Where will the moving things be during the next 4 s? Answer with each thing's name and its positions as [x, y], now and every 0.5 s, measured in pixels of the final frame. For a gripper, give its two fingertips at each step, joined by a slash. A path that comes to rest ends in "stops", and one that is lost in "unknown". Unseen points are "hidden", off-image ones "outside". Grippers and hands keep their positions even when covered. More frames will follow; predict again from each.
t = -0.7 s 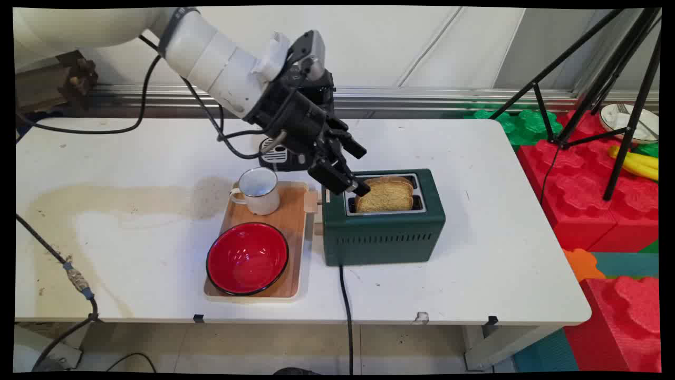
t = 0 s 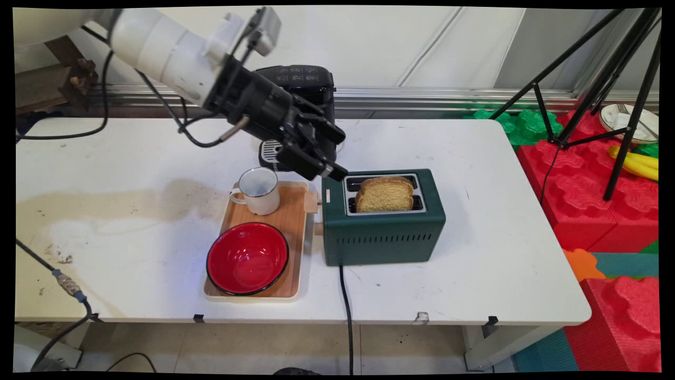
black robot gripper: [343, 175]/[342, 137] [325, 173]/[326, 140] [311, 172]/[314, 150] [306, 180]/[309, 173] [306, 192]/[309, 187] [308, 195]/[312, 190] [313, 199]/[316, 193] [317, 204]/[321, 199] [317, 209]/[321, 204]

